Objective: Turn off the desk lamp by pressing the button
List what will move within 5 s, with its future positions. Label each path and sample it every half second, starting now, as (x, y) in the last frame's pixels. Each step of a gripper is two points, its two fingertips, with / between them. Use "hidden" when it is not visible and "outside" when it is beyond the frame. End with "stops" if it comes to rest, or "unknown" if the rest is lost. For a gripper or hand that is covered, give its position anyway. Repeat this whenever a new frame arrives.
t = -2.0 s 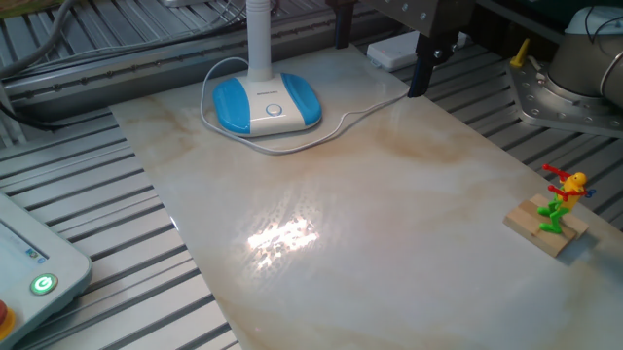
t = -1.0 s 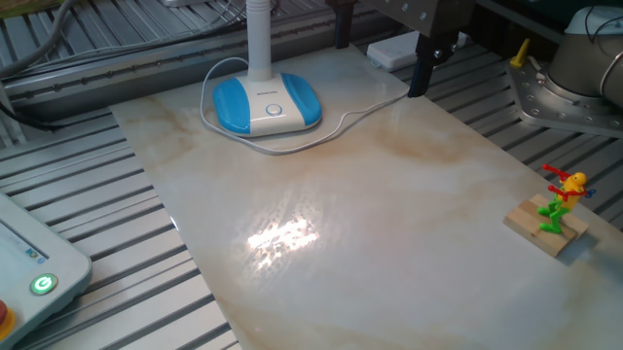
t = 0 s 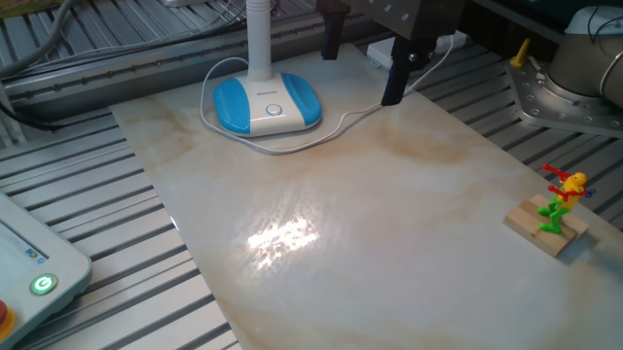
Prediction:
gripper: (383, 93)/(330, 55) (413, 87)/(355, 53) (424, 71)/(363, 37) (423, 69)/(362, 36) (423, 73)/(364, 40) (419, 73)/(361, 39) (415, 72)/(358, 37) (381, 63)/(326, 21) (361, 71)/(308, 28) (359, 74)/(306, 31) (351, 74)/(300, 34)

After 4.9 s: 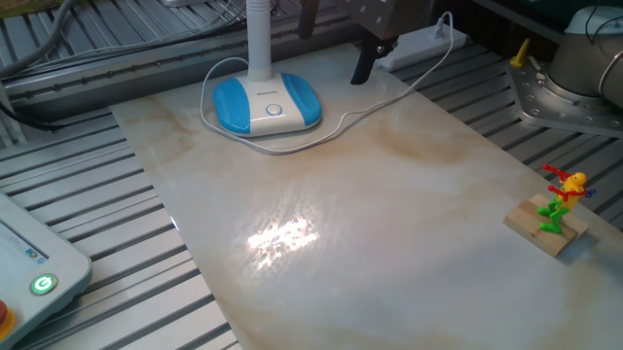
gripper: (353, 74)/(301, 33) (348, 76)/(299, 38) (350, 86)/(304, 49) (347, 89)/(301, 54) (345, 93)/(299, 60) (333, 100)/(296, 66) (320, 103)/(291, 68) (311, 110)/(282, 75) (304, 119)/(277, 84) (303, 121)/(277, 85) (304, 113)/(278, 75)

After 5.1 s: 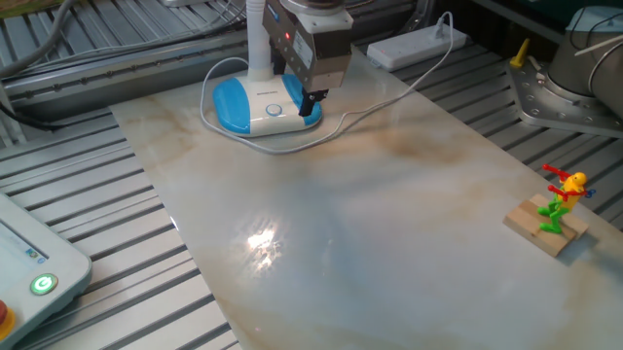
gripper: (302, 108)/(277, 69) (301, 103)/(277, 63) (314, 114)/(288, 77) (313, 117)/(286, 81) (306, 122)/(278, 86) (302, 127)/(274, 91) (300, 131)/(272, 95) (298, 135)/(271, 99) (298, 137)/(270, 102) stops

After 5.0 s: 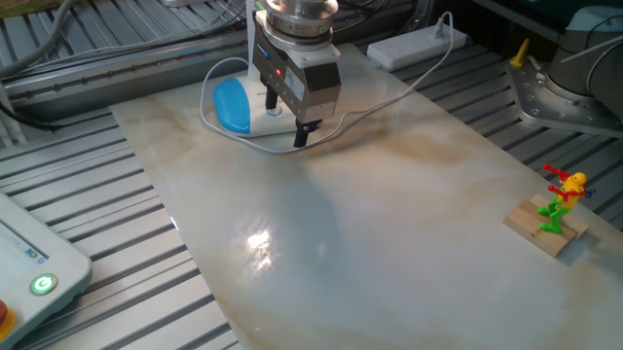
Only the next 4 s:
gripper: (297, 141)/(270, 106) (297, 142)/(269, 107) (298, 144)/(270, 109) (298, 145)/(269, 110) (298, 147)/(270, 111) (301, 142)/(272, 106) (314, 142)/(283, 110) (333, 144)/(300, 113) (345, 143)/(308, 111)

